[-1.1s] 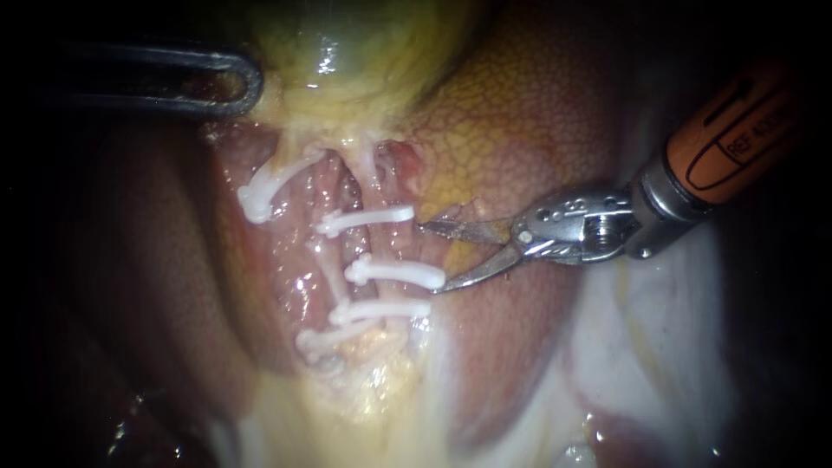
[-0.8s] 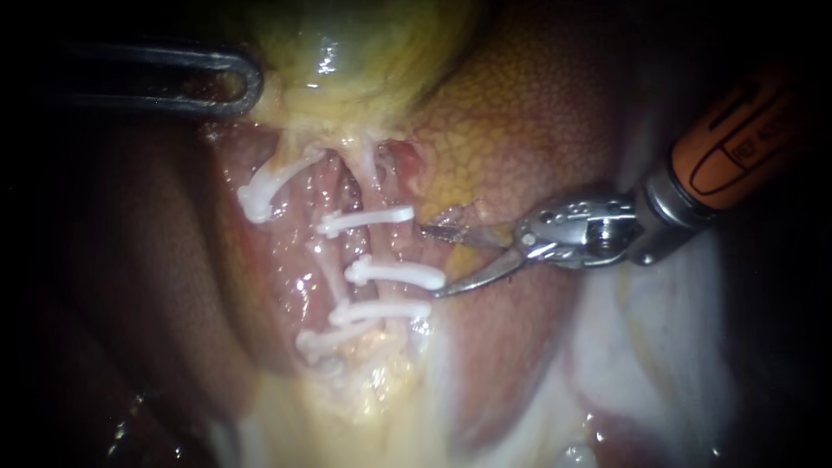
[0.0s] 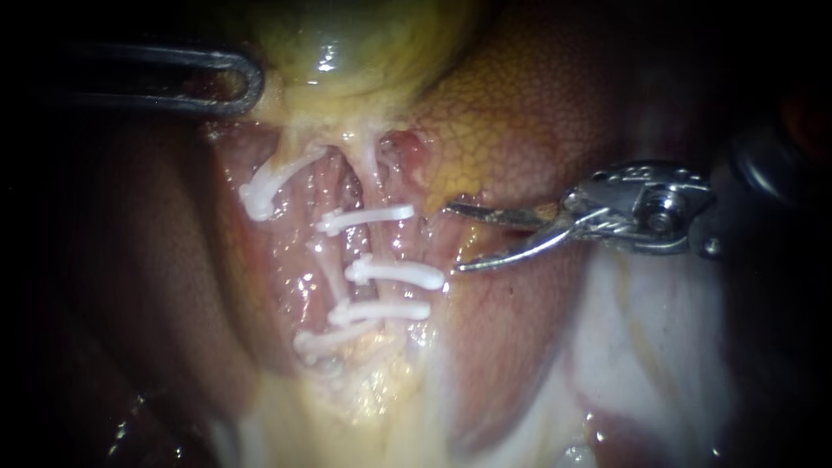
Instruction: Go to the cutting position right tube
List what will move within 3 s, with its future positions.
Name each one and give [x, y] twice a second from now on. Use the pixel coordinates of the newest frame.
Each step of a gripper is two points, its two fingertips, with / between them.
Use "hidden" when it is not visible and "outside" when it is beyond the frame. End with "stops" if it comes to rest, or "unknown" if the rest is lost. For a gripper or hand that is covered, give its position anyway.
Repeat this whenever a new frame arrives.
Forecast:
right gripper: [446, 207]/[455, 269] [416, 214]/[421, 264] [394, 233]/[380, 274] [348, 238]/[355, 283] [304, 247]/[328, 289] [287, 257]/[313, 293] [275, 258]/[313, 308]

